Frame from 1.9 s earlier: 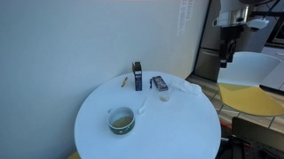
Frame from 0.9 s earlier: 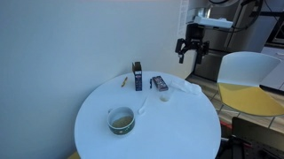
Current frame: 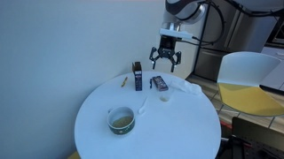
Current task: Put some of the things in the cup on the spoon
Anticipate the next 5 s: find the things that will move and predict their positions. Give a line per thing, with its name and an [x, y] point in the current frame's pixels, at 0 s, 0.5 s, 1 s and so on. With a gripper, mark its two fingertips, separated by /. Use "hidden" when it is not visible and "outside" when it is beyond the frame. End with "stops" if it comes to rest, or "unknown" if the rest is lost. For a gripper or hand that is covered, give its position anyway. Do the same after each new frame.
clear plastic cup: [166, 94] [166, 94] [166, 94] [166, 94] [167, 93] [169, 93] [171, 94] stops
gripper: [171, 73]/[154, 70] [158, 76]/[143, 71] [152, 88]/[137, 83] [153, 97]/[138, 94] [153, 100]/[139, 97] [150, 100]/[137, 97] [147, 97]/[133, 93] [149, 97]/[135, 94] [152, 99]/[138, 97] [152, 100]/[139, 98] [152, 102]/[138, 100]

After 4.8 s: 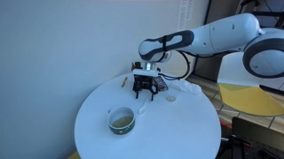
white plastic spoon: [143, 107] [143, 107] [143, 107] [143, 107] [141, 105] [139, 103] [139, 90] [140, 80] [131, 84] [120, 92] [115, 101]
gripper: [152, 101]/[138, 99] [153, 103]/[139, 101] [152, 103]/[138, 101] [149, 103]/[138, 102] [144, 104]/[142, 104] [141, 101]/[139, 101] [141, 86]/[139, 85] [141, 73]/[139, 73] [131, 79]/[129, 79] [120, 84]/[117, 84] [115, 92]/[113, 92]

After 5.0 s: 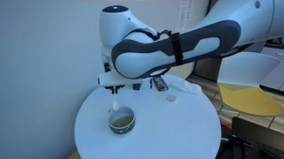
white plastic spoon: [115, 101] [117, 106] [116, 112] [116, 116] [117, 119] [116, 119] [117, 118] [120, 118] [122, 119] [123, 119] [125, 119]
gripper: [115, 92]/[113, 92] [117, 97]/[114, 98] [115, 102]/[113, 103] [114, 108]/[112, 109] [116, 111]/[113, 112] [114, 112]/[112, 113] [115, 109]/[113, 110] [117, 110]/[114, 111] [119, 112]/[117, 113] [122, 113]/[120, 115] [124, 113]/[121, 114]

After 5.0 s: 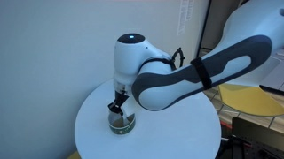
white plastic spoon: [125, 119] [126, 117] [126, 115] [126, 114] [125, 113] [126, 112] [128, 111] [129, 109] [128, 105] [135, 98] [143, 93]
gripper: [124, 113]/[121, 114] [125, 110]/[123, 111] [126, 106]/[123, 106] [124, 105]/[122, 105] [124, 104]/[122, 104] [127, 104]/[124, 104] [129, 104]/[126, 104] [130, 103]/[127, 103] [128, 98]/[126, 98] [135, 93]/[133, 93] [143, 87]/[140, 88]

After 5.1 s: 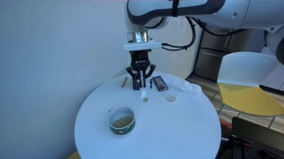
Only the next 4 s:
white plastic spoon: [144, 92] [153, 99] [162, 107] [169, 114] [170, 119] [171, 124] [169, 127] stops
gripper: [144, 87]/[141, 88] [153, 93]/[150, 93] [163, 100]/[161, 101] [168, 108]/[165, 109] [169, 115]/[167, 115] [170, 118]/[167, 118] [168, 121]/[166, 121] [170, 121]/[163, 122] [175, 110]/[159, 113]

